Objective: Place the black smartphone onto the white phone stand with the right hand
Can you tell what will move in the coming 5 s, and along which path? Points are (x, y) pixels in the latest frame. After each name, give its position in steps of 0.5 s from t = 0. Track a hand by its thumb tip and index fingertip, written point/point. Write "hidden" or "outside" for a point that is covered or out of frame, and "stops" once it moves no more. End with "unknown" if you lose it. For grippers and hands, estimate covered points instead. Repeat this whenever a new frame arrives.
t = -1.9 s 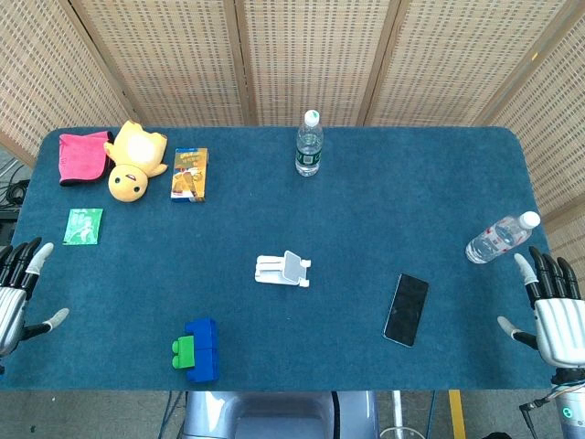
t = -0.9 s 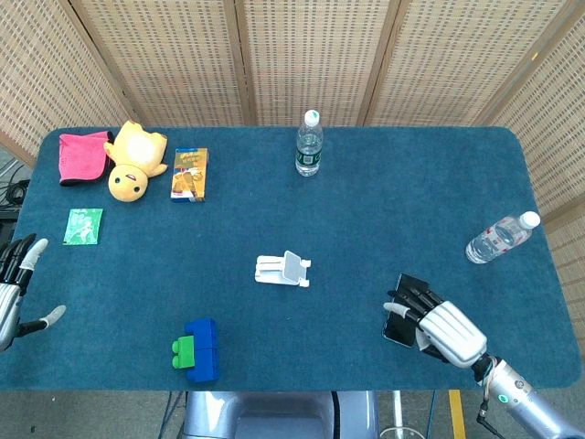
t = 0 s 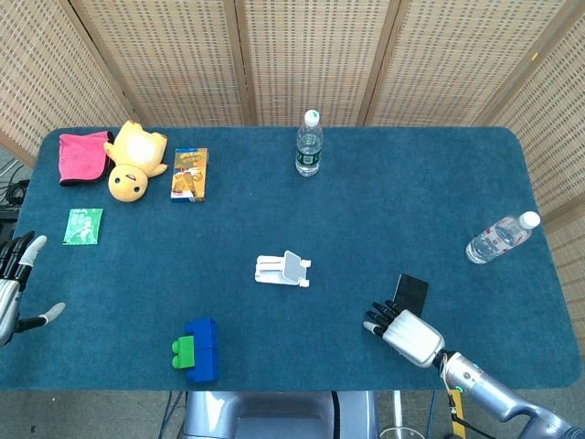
black smartphone: (406, 310) (411, 309) (439, 295) (452, 290) (453, 289) (453, 289) (453, 289) (453, 289) (452, 289) (445, 287) (414, 259)
left hand: (63, 305)/(45, 237) (65, 305)/(48, 238) (69, 306)/(53, 239) (69, 306)/(52, 239) (68, 306)/(53, 239) (67, 305)/(51, 238) (67, 305)/(52, 238) (68, 305)/(53, 239) stops
right hand: (396, 348)/(365, 324) (406, 345)/(385, 331) (446, 340)/(429, 327) (469, 320)/(450, 293) (450, 318)/(442, 262) (434, 307)/(433, 254) (432, 303)/(433, 254) (435, 302)/(440, 261) (435, 303)/(441, 264) (431, 303)/(434, 264) (400, 275)/(405, 234)

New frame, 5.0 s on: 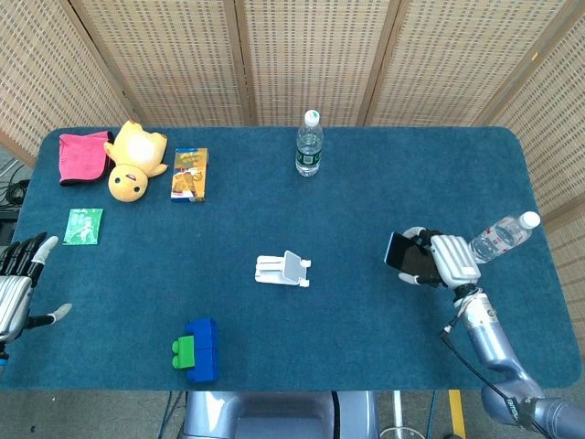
black smartphone: (414, 259) (371, 245) (328, 247) (298, 250) (291, 252) (288, 254) (289, 259) stops
left hand: (70, 305)/(57, 238) (69, 303)/(55, 235) (68, 299)/(53, 231) (67, 296)/(52, 228) (68, 294)/(53, 227) (68, 294)/(51, 226) (67, 294)/(51, 226) (67, 294)/(51, 226) (67, 294)/(51, 226) (66, 294)/(50, 226) (67, 299)/(53, 230)
right hand: (400, 275)/(405, 234) (360, 263)/(366, 222) (318, 267)/(321, 226) (288, 271)/(291, 228) (281, 273)/(283, 231) (278, 274)/(279, 233) (279, 278)/(279, 238) (281, 282)/(279, 236) (284, 284)/(281, 233) (300, 285)/(297, 226) (383, 285)/(386, 221)

